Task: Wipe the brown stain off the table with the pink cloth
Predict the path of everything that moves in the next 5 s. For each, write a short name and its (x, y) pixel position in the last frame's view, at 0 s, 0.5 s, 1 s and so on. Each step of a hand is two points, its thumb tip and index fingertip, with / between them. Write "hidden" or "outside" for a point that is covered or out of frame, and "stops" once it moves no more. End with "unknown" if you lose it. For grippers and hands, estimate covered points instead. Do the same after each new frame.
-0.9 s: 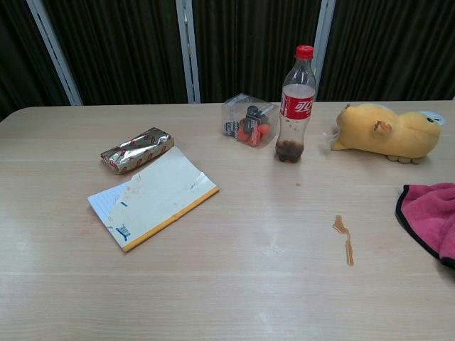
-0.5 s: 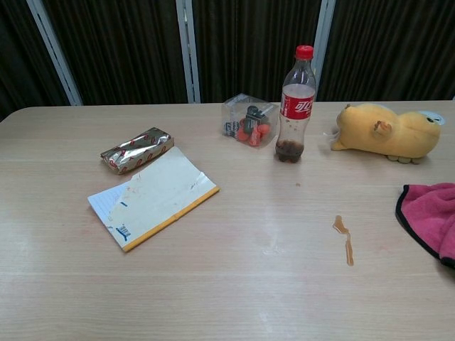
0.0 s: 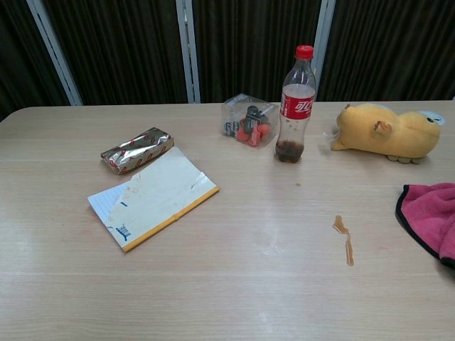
pink cloth with black trim: (444, 224) (444, 224) (444, 224) (444, 224) (444, 224) (444, 224) (435, 241) (401, 257) (353, 261) (346, 254) (396, 228)
right robot hand: outside outside outside outside outside outside (454, 233)/(444, 211) (409, 236)/(398, 213) (355, 238)/(343, 215) (353, 234)/(342, 211) (412, 206)/(404, 185)

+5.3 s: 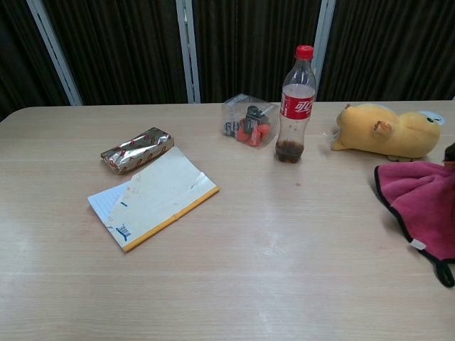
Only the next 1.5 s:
pink cloth with black trim: (432, 210) (446, 181) (433, 196) (426, 207)

